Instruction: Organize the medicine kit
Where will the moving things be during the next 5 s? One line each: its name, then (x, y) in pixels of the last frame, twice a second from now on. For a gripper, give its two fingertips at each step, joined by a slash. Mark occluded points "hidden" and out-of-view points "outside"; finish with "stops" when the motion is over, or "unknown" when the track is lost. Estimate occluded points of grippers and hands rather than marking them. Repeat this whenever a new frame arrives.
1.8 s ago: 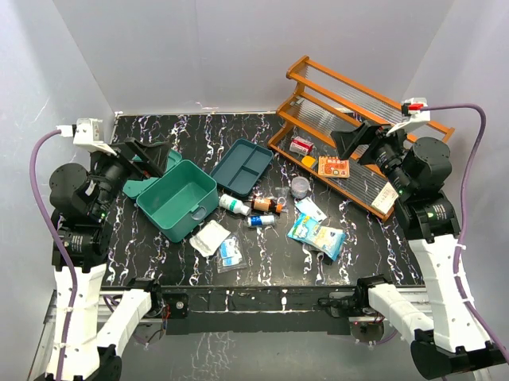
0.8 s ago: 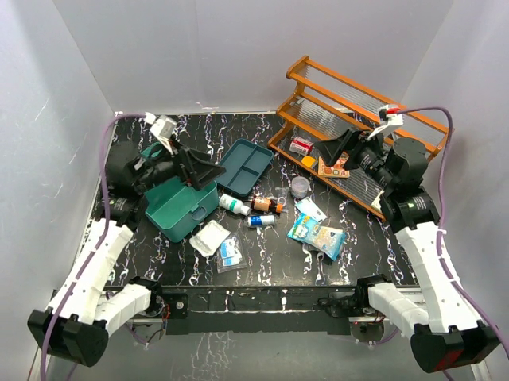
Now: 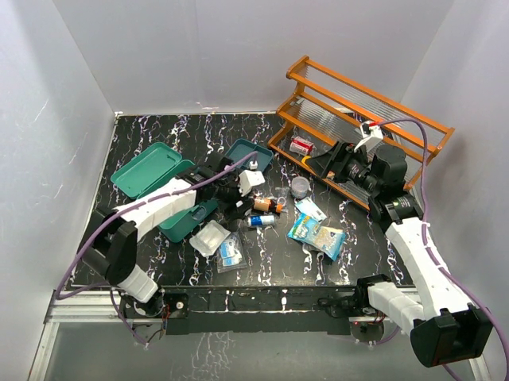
white bottle with green label: (234, 205) (234, 205) (234, 205) hidden hidden hidden (201, 145) (181, 168) (182, 186) stops
robot's left gripper: (236, 198)/(243, 216) (235, 198)/(238, 214) (233, 198)/(235, 212) (233, 200)/(235, 213) (235, 205)/(236, 214) (238, 177)/(242, 188) (196, 153)/(207, 153) (180, 173)/(186, 165) (184, 193)/(187, 182) stops
robot's right gripper: (307, 159)/(323, 161) (307, 160)/(323, 161) (306, 159)/(320, 161) (306, 159)/(319, 161) (306, 160)/(320, 161) (306, 159)/(319, 161) (302, 158)/(314, 160) (292, 163)/(304, 164) (291, 166)/(303, 167) (294, 166)/(307, 169) (290, 162)/(304, 167)

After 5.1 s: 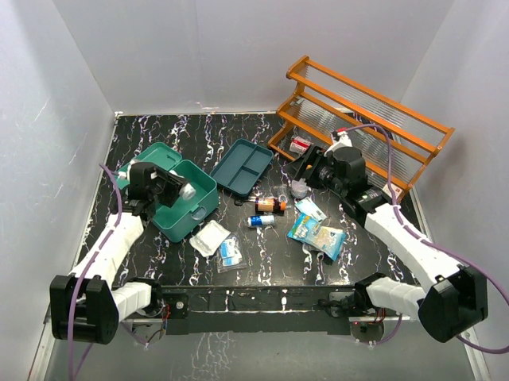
white bottle with green label: (181, 187) (196, 193) (199, 195) (200, 195) (202, 195) (202, 195) (202, 195) (202, 195) (202, 195) hidden hidden
robot's left gripper: (181, 190)/(186, 181) (196, 198)/(202, 189) (198, 200)/(204, 191) (198, 202)/(206, 191) (193, 187)/(203, 176) (198, 158)/(213, 156) (250, 168)/(267, 182) (261, 176)/(272, 196) (264, 189)/(271, 205) (269, 197)/(273, 212) (265, 200)/(268, 213)
robot's right gripper: (285, 166)/(299, 172) (279, 166)/(296, 171) (278, 167)/(295, 172) (275, 169)/(292, 173) (273, 169)/(291, 174) (277, 169)/(295, 179) (288, 170)/(304, 180) (303, 146)/(321, 153) (308, 136)/(328, 140) stops

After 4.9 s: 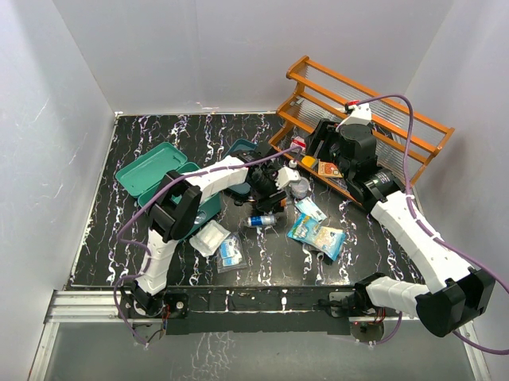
brown bottle with orange cap: (270, 205) (270, 188) (270, 171) (217, 159) (183, 162) hidden hidden hidden (191, 201) stops
robot's left gripper: (265, 200)/(269, 212) (266, 202)/(269, 210) (266, 177)/(271, 186) (210, 153)/(221, 153) (182, 182)/(189, 174) (177, 193)/(184, 184) (179, 202)/(186, 194) (184, 207)/(191, 199) (184, 206)/(195, 194) (179, 195)/(193, 185) (178, 190)/(187, 185)
robot's right gripper: (308, 137)/(327, 141) (308, 137)/(327, 140) (307, 128)/(326, 133) (292, 128)/(308, 133) (286, 132)/(301, 137) (287, 132)/(301, 137) (287, 133)/(302, 138) (288, 136)/(303, 141) (287, 138)/(302, 143) stops

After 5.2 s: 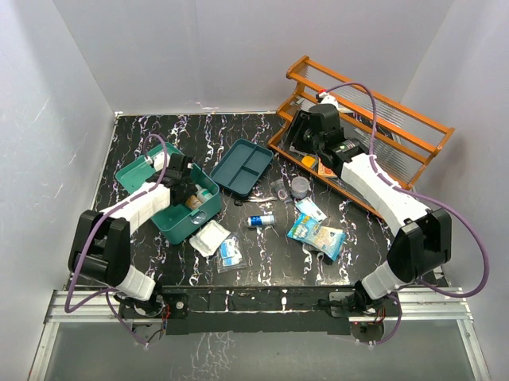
robot's left gripper: (179, 197)/(187, 191) (185, 199)/(190, 195) (184, 198)/(190, 193) (189, 186)/(195, 182) (196, 188)/(198, 186) (198, 190)/(200, 188) (183, 167)/(192, 161) (165, 156)/(192, 145) (182, 148)/(207, 141) (196, 147)/(218, 140) (199, 148)/(219, 141)
robot's right gripper: (283, 136)/(297, 141) (283, 138)/(296, 142) (282, 138)/(296, 142) (282, 138)/(295, 142) (281, 138)/(295, 142) (281, 139)/(295, 142) (279, 140)/(293, 144) (302, 170)/(326, 180) (325, 210)/(349, 224) (325, 230)/(347, 245) (323, 234)/(332, 240)

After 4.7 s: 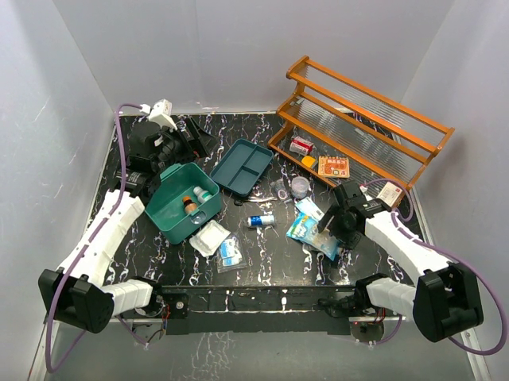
blue cotton swab packet: (315, 236) (312, 228) (292, 196) (267, 162) (255, 157) (253, 159) (235, 167) (203, 177) (182, 192) (177, 206) (172, 209)
robot's left gripper: (197, 145)/(218, 139) (202, 151)/(221, 144) (219, 161)/(233, 154) (233, 158)/(241, 150) (239, 154)/(242, 150) (243, 154)/(243, 154) (232, 155)/(233, 156) (189, 169)/(190, 170) (180, 182)/(181, 182) (176, 203)/(177, 204) (174, 204)/(176, 205)
robot's right gripper: (321, 231)/(339, 244) (325, 233)/(330, 236) (311, 200)/(312, 201) (285, 158)/(286, 159) (273, 157)/(274, 157) (271, 157)/(275, 159) (285, 145)/(295, 149) (279, 147)/(289, 150) (268, 148)/(278, 150) stops

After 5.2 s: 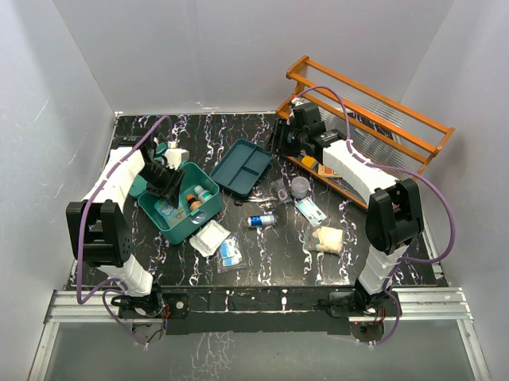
robot's left gripper: (169, 204)/(177, 207) (163, 201)/(173, 204) (163, 198)/(170, 200) (163, 207)/(167, 208) (156, 192)/(168, 196) (165, 204)/(175, 203) (167, 203)/(172, 202) (167, 211)/(172, 209) (161, 190)/(170, 187) (151, 144)/(170, 141) (173, 117)/(195, 120)
robot's right gripper: (265, 150)/(276, 152) (265, 150)/(276, 152) (265, 150)/(275, 152) (264, 151)/(275, 153) (265, 152)/(276, 154) (266, 155)/(277, 157) (266, 156)/(277, 158) (267, 155)/(278, 157) (269, 154)/(280, 157) (284, 156)/(296, 160) (309, 183)/(328, 191)

